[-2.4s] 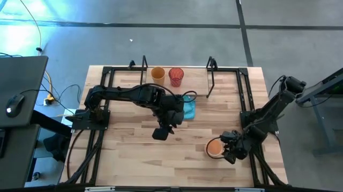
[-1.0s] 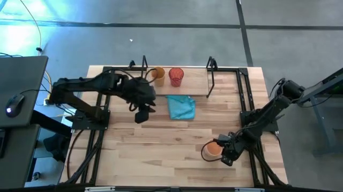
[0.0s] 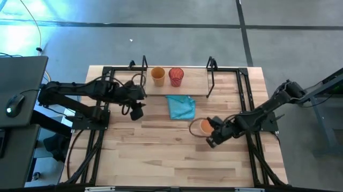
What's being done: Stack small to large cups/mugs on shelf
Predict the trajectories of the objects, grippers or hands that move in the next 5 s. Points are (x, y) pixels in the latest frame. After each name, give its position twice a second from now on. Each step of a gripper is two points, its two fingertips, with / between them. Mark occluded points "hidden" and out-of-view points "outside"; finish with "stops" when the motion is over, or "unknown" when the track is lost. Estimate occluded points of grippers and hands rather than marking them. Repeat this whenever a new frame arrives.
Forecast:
peach mug with handle: (207, 127) (204, 109) (200, 94) (198, 82) (197, 77) (195, 75) (195, 74) (194, 72) (195, 72) (196, 73) (197, 74)
robot's left gripper: (145, 100)/(146, 105) (139, 92)/(141, 96) stops
robot's right gripper: (212, 136)/(212, 136) (204, 117)/(204, 117) (201, 105)/(201, 105) (200, 95)/(200, 95) (199, 89)/(199, 89) (194, 83)/(194, 83) (194, 83)/(194, 83) (193, 80)/(193, 80) (193, 82)/(194, 82) (200, 82)/(200, 82) (195, 81)/(195, 81)

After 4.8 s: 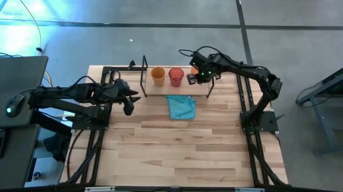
robot's right gripper: (199, 82)/(199, 82) (193, 81)/(193, 81) (196, 82)/(196, 82) (192, 85)/(192, 85) (192, 84)/(192, 84) (193, 84)/(193, 84) (192, 84)/(192, 84) (191, 85)/(191, 85) (191, 86)/(191, 86) stops

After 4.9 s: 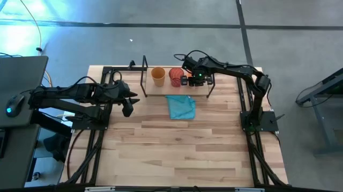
robot's left gripper: (138, 95)/(140, 99) (138, 96)/(140, 101) (138, 96)/(140, 101) (138, 97)/(140, 101) (138, 97)/(140, 101) (138, 97)/(140, 101) (139, 97)/(141, 101) (143, 94)/(144, 99) (146, 88)/(147, 92) (146, 81)/(147, 86) (144, 76)/(144, 81)
robot's right gripper: (192, 86)/(193, 86) (192, 86)/(194, 86) (193, 86)/(195, 86) (192, 86)/(194, 86) (193, 84)/(195, 83) (196, 79)/(198, 79) (197, 71)/(199, 71) (198, 60)/(200, 59) (207, 57)/(209, 55) (220, 59)/(221, 56) (233, 65)/(234, 62)

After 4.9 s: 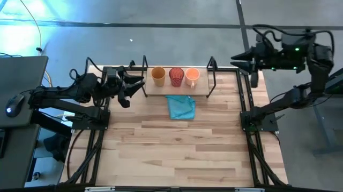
robot's left gripper: (144, 77)/(145, 82) (141, 73)/(141, 78) (142, 73)/(142, 78) (145, 73)/(146, 79) (150, 76)/(151, 81) (153, 78)/(154, 83) stops
robot's right gripper: (231, 63)/(231, 60) (242, 75)/(241, 72) (244, 76)/(243, 73) (243, 80)/(243, 78) (234, 86)/(234, 84) (232, 90)/(232, 88) (230, 94)/(230, 92) (224, 96)/(223, 94) (221, 96)/(221, 95) (220, 94)/(220, 92) (217, 97)/(217, 95)

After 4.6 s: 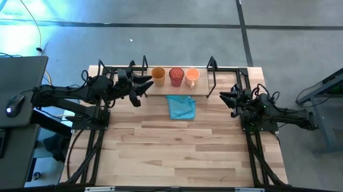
robot's left gripper: (153, 76)/(154, 81) (153, 77)/(154, 81) (154, 79)/(155, 83) (154, 81)/(155, 85) (154, 83)/(156, 86) (155, 84)/(156, 88) (155, 85)/(156, 88) (155, 85)/(156, 88) (154, 85)/(156, 88) (155, 87)/(156, 91) (155, 89)/(156, 93)
robot's right gripper: (219, 95)/(219, 93) (217, 97)/(217, 95) (215, 100)/(215, 98) (213, 106)/(213, 104) (213, 110)/(213, 108) (212, 109)/(212, 107) (213, 106)/(213, 104) (215, 105)/(215, 103) (214, 106)/(214, 104) (213, 114)/(213, 112) (213, 113)/(213, 111)

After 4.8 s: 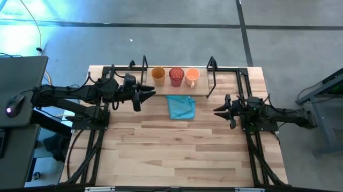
robot's left gripper: (155, 88)/(156, 92) (155, 89)/(156, 94) (141, 83)/(142, 89) (125, 79)/(126, 85) (117, 79)/(118, 84) (113, 79)/(115, 84) (113, 80)/(114, 84) (126, 91)/(126, 95) (135, 103)/(134, 107) (136, 107)/(135, 112) (136, 107)/(136, 112)

